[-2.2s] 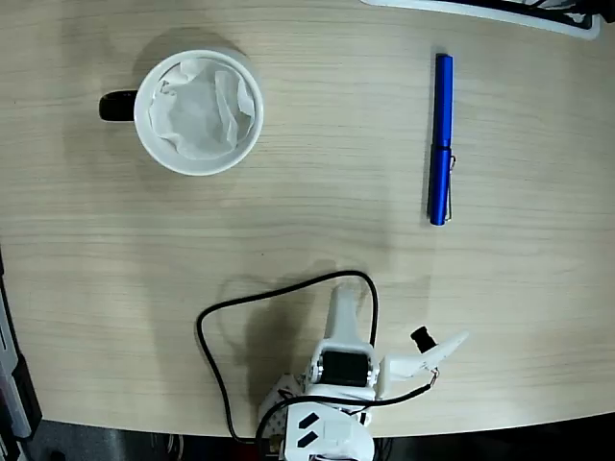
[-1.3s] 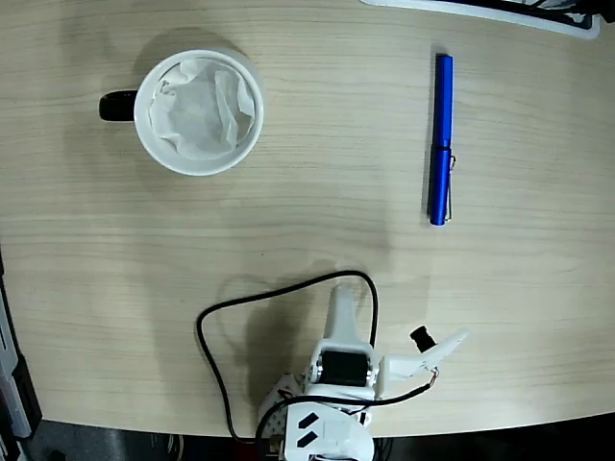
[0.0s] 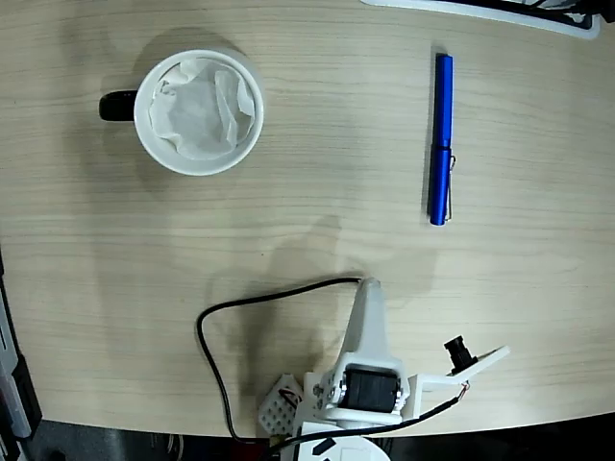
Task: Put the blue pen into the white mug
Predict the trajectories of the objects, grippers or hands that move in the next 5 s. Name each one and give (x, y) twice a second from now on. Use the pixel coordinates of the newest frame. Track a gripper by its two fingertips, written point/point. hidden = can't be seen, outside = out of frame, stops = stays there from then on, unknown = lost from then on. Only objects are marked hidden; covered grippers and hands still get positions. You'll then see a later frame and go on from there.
blue pen: (442, 140) (442, 140) (442, 140) (442, 140) (442, 140) (442, 140) (442, 140) (435, 139) (430, 138) (439, 139) (454, 153)
gripper: (368, 279)/(368, 279) (390, 252)/(391, 251) (388, 211)/(424, 194) (397, 194)/(436, 185) (420, 192)/(458, 189) (423, 196)/(459, 193) (422, 200)/(457, 197) (425, 187)/(447, 186) (426, 187)/(435, 186) (430, 186)/(440, 186) (447, 195)/(458, 194)

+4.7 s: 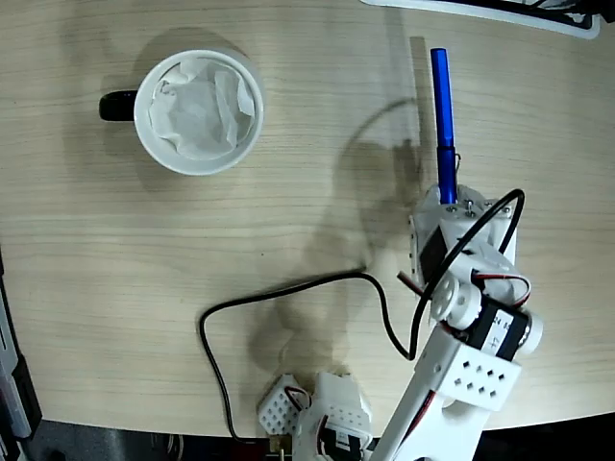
blue pen: (445, 140) (461, 163) (494, 206) (422, 202) (318, 204) (213, 189) (206, 137) (215, 124) (213, 139) (212, 155) (212, 160)
gripper: (439, 187)/(449, 186) (463, 213)/(474, 212) (531, 247)/(542, 247) (504, 229)/(507, 231) (395, 232)/(384, 239) (250, 204)/(232, 211) (230, 143)/(213, 149) (223, 135)/(208, 139) (228, 141)/(166, 158) (220, 179)/(117, 217) (278, 280)/(277, 281)

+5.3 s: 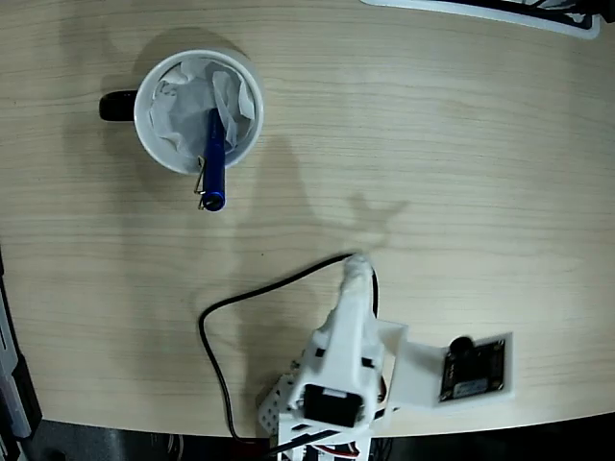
gripper: (358, 274)/(358, 274) (377, 244)/(377, 244) (359, 273)/(359, 273) (352, 286)/(352, 286) stops

